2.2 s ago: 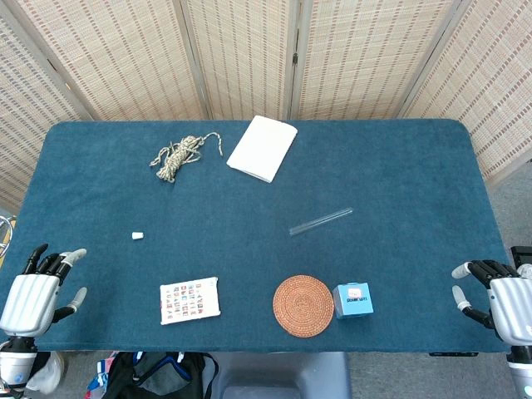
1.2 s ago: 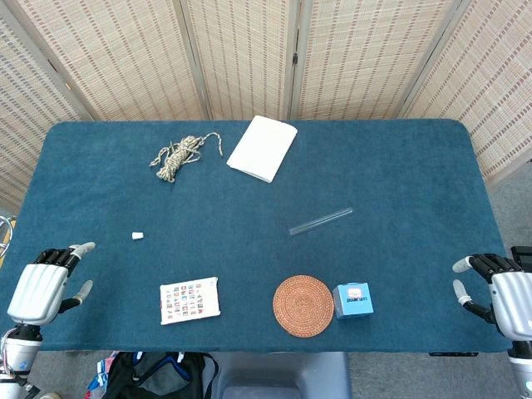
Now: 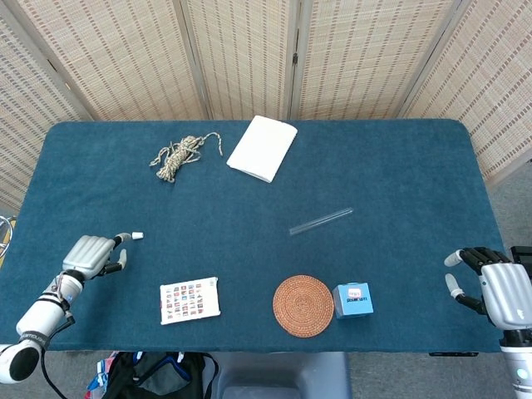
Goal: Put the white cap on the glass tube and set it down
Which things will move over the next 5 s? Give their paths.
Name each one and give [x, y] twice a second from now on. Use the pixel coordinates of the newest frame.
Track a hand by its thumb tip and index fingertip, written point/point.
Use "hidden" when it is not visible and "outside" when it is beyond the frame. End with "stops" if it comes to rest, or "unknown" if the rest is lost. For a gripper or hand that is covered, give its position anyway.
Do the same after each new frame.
left robot hand: [124, 251]/[130, 237] [123, 248]/[127, 236] [124, 246]/[127, 236] [128, 244]/[131, 234] [136, 242]/[141, 234] [139, 238]/[142, 222] [138, 239]/[143, 214] [139, 244]/[148, 217] [142, 244]/[148, 222] [143, 242]/[147, 227] [144, 240]/[146, 230]
right robot hand: [448, 275]/[446, 263] [449, 276]/[448, 264] [450, 277]/[449, 265] [452, 278]/[450, 266] [456, 280]/[454, 268] stops

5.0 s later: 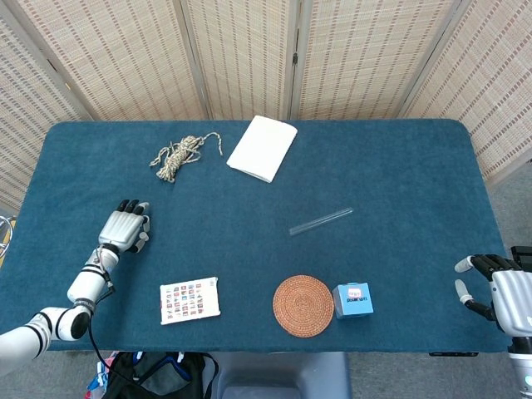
small white cap: [144, 236] [144, 236] [150, 234] [154, 234] [155, 235] [154, 237] stops
left robot hand: [144, 240]/[146, 230] [145, 239]/[147, 231] [150, 237]/[153, 229] [154, 237]/[157, 229] [155, 239]/[157, 230] [153, 241]/[156, 232] stops
right robot hand: [458, 281]/[456, 268] [458, 281]/[456, 268] [435, 267]/[432, 256] [386, 246]/[381, 235] [328, 225]/[322, 215] [323, 231]/[313, 215] [319, 233]/[309, 216] [316, 232]/[308, 218] [316, 231]/[310, 220] [316, 230]/[311, 221] [312, 229]/[308, 220]

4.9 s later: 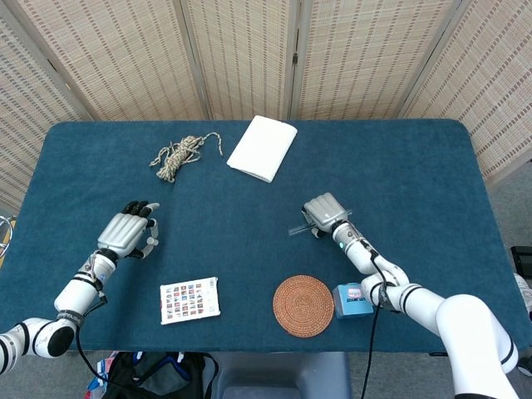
small white cap: [152, 241] [151, 232] [159, 209] [180, 196] [202, 199] [214, 204] [219, 208] [222, 211] [225, 212] stops
clear glass tube: [320, 222] [315, 217] [303, 206] [279, 206] [259, 212] [254, 215] [253, 217] stops
left robot hand: [152, 245]/[155, 236] [151, 236]/[153, 227] [157, 213]/[159, 203] [176, 201]/[179, 190] [199, 204]/[202, 192] [210, 209]/[215, 198] [215, 213]/[220, 202] [218, 216]/[224, 205] [221, 218]/[227, 207] [224, 220]/[229, 208] [223, 220]/[233, 197]
right robot hand: [313, 230]/[310, 222] [307, 224]/[304, 214] [292, 212]/[289, 202] [266, 212]/[264, 200] [246, 215]/[244, 203] [242, 217]/[240, 205] [243, 221]/[240, 209] stops

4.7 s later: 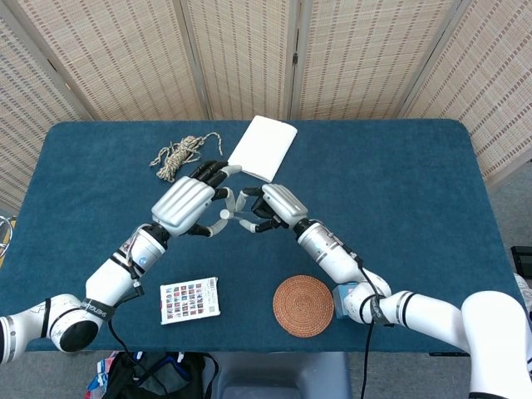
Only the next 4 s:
small white cap: [227, 214] [229, 213] [235, 217] [241, 226] [242, 231] [239, 236] stops
clear glass tube: [254, 219] [257, 218] [265, 220] [273, 224] [274, 227] stops
left robot hand: [224, 220]/[230, 209] [222, 220]/[236, 186] [212, 218]/[229, 171] [192, 219]/[206, 172] [182, 223]/[195, 178] [177, 227]/[190, 183] [155, 225]/[163, 180] [118, 231]/[118, 186] [91, 244]/[89, 201]
right robot hand: [240, 221]/[238, 210] [244, 222]/[241, 210] [254, 224]/[251, 214] [265, 229]/[262, 221] [267, 233]/[264, 225] [265, 237]/[260, 222] [291, 227]/[285, 207] [353, 222]/[347, 201] [405, 234]/[400, 211]

